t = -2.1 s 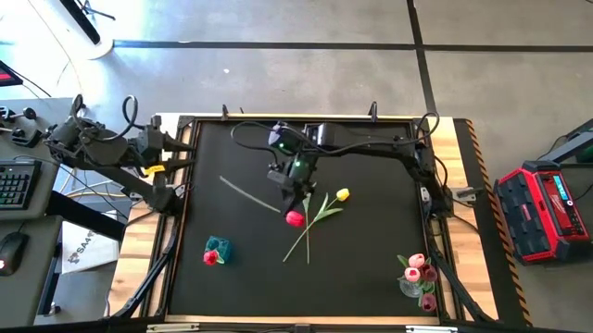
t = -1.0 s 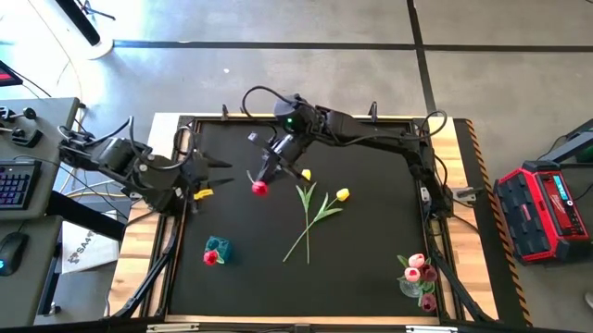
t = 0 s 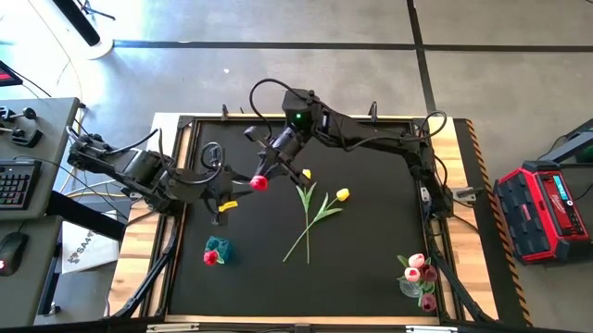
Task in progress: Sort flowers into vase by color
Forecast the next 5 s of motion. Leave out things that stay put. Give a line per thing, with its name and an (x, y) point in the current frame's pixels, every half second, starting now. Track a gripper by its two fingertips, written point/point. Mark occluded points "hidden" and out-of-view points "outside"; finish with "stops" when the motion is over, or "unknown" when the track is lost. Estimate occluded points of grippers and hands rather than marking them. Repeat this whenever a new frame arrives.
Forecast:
red tulip: (252, 182) (248, 180) (247, 182) (247, 188) (247, 187) (246, 190) (246, 198) (235, 194) (216, 180) (198, 166) (202, 172)
left gripper: (253, 179)/(253, 191) (251, 184)/(251, 189) (250, 186)/(250, 189) (248, 187)/(248, 190) (248, 187)/(248, 190) (247, 190)/(247, 192) (248, 199)/(248, 202) (240, 199)/(240, 202) (229, 190)/(229, 193) (219, 181)/(219, 184) (217, 189)/(217, 191)
right gripper: (252, 181)/(255, 183) (247, 179)/(250, 180) (245, 181)/(248, 183) (244, 187)/(248, 189) (243, 186)/(250, 190) (240, 182)/(254, 193) (237, 168)/(242, 177) (233, 164)/(234, 172) (223, 163)/(225, 175) (213, 162)/(216, 179) (212, 166)/(212, 180)

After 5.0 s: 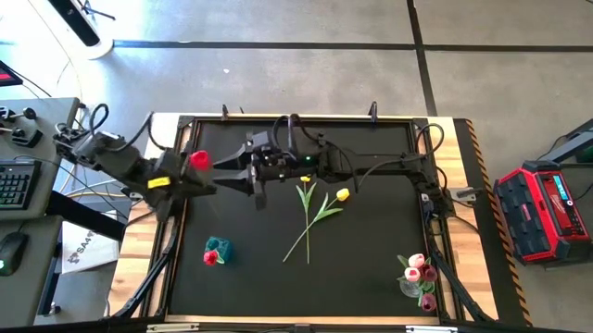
red tulip: (202, 172) (208, 211) (204, 207) (208, 214) (211, 220) (218, 222) stops
left gripper: (217, 189)/(217, 191) (219, 219)/(219, 222) (216, 216)/(216, 219) (216, 222)/(216, 225) (217, 228)/(216, 231) (215, 219)/(210, 228) (212, 208)/(207, 219) (208, 194)/(207, 203) (206, 189)/(206, 198) stops
right gripper: (212, 166)/(212, 180) (213, 155)/(212, 168) (215, 152)/(212, 165) (216, 159)/(214, 172) (217, 166)/(215, 179) (243, 176)/(249, 190) (266, 184)/(273, 198) (282, 189)/(285, 203) (291, 191)/(297, 201) (296, 190)/(309, 193) (300, 189)/(310, 189)

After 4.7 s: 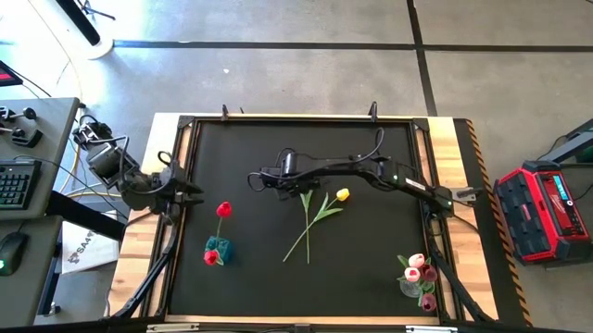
yellow tulip: (306, 207) (305, 207) (296, 209) (277, 203) (253, 191) (233, 178) (224, 173) (217, 174) (210, 176) (206, 181) (183, 202)
left gripper: (204, 191)/(204, 201) (202, 188)/(202, 198) (202, 185)/(202, 196) (203, 185)/(203, 196) (206, 189)/(206, 200) (208, 185)/(207, 196) (211, 181)/(210, 191) (216, 182)/(215, 189) (221, 183)/(221, 188) (214, 191)/(214, 194) (192, 209)/(191, 212)
right gripper: (298, 190)/(313, 190) (301, 188)/(308, 188) (290, 191)/(294, 191) (271, 188)/(275, 188) (246, 180)/(249, 181) (224, 166)/(225, 169) (214, 162)/(214, 165) (210, 166)/(210, 170) (206, 170)/(206, 174) (210, 164)/(209, 177) (223, 159)/(220, 171)

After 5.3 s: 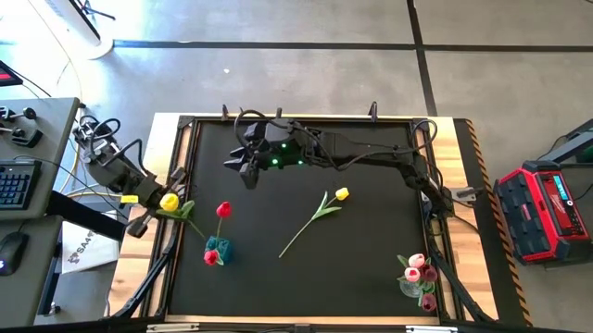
yellow tulip: (183, 214) (197, 228) (204, 227) (214, 230) stops
left gripper: (190, 218)/(189, 221) (200, 230)/(199, 232) (208, 227)/(207, 231) (210, 222)/(204, 233) (205, 196)/(196, 214) (202, 184)/(196, 201) stops
right gripper: (230, 154)/(223, 164) (238, 160)/(233, 169) (241, 161)/(234, 170) (259, 173)/(265, 188) (285, 192)/(288, 204) (312, 207)/(328, 213) (323, 200)/(339, 210) (330, 200)/(345, 209) (330, 198)/(342, 206) (326, 194)/(334, 199) (321, 191)/(325, 192)

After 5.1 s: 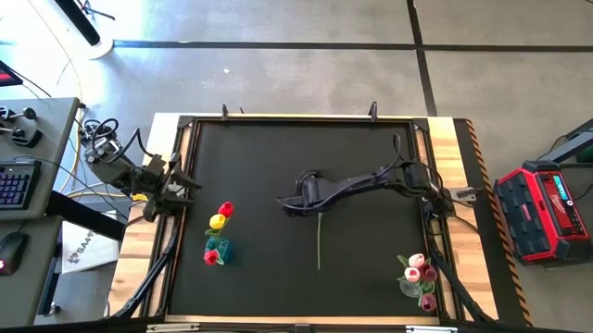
yellow tulip: (321, 208) (300, 167) (242, 157) (220, 160) (214, 171) (213, 179) (211, 172) (196, 193) (182, 215) (191, 220) (198, 216)
left gripper: (202, 187)/(196, 203) (203, 174)/(199, 190) (203, 172)/(199, 189) (201, 167)/(198, 188) (220, 172)/(221, 192) (220, 182)/(220, 191) (217, 180)/(217, 184) (202, 199)/(201, 203) (187, 218)/(185, 221) (196, 221)/(195, 224) (203, 219)/(201, 222)
right gripper: (321, 191)/(324, 191) (296, 155)/(299, 155) (229, 143)/(231, 146) (208, 154)/(208, 156) (208, 164)/(208, 166) (206, 172)/(206, 176) (206, 161)/(206, 173) (217, 153)/(221, 168) (229, 145)/(236, 164) (231, 143)/(236, 162) (233, 149)/(237, 163)

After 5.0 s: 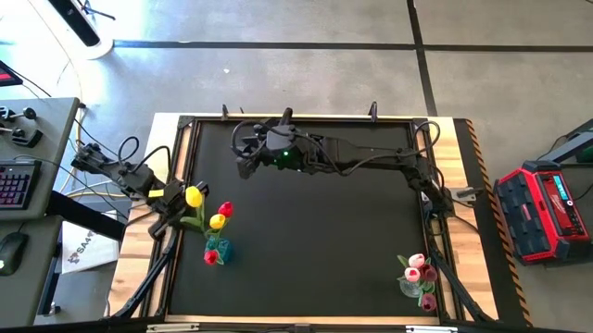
left gripper: (203, 219)/(201, 222) (206, 205)/(197, 221) (204, 184)/(198, 203) (204, 178)/(200, 190) (212, 175)/(210, 183) (221, 169)/(220, 175) (229, 163)/(229, 166) (241, 165)/(241, 166) (237, 165)/(237, 167) (227, 161)/(227, 163) (220, 156)/(220, 158)
right gripper: (233, 149)/(237, 163) (250, 155)/(252, 170) (273, 163)/(273, 181) (282, 173)/(289, 189) (298, 164)/(305, 176) (320, 158)/(324, 166) (341, 153)/(343, 158) (334, 160)/(334, 162) stops

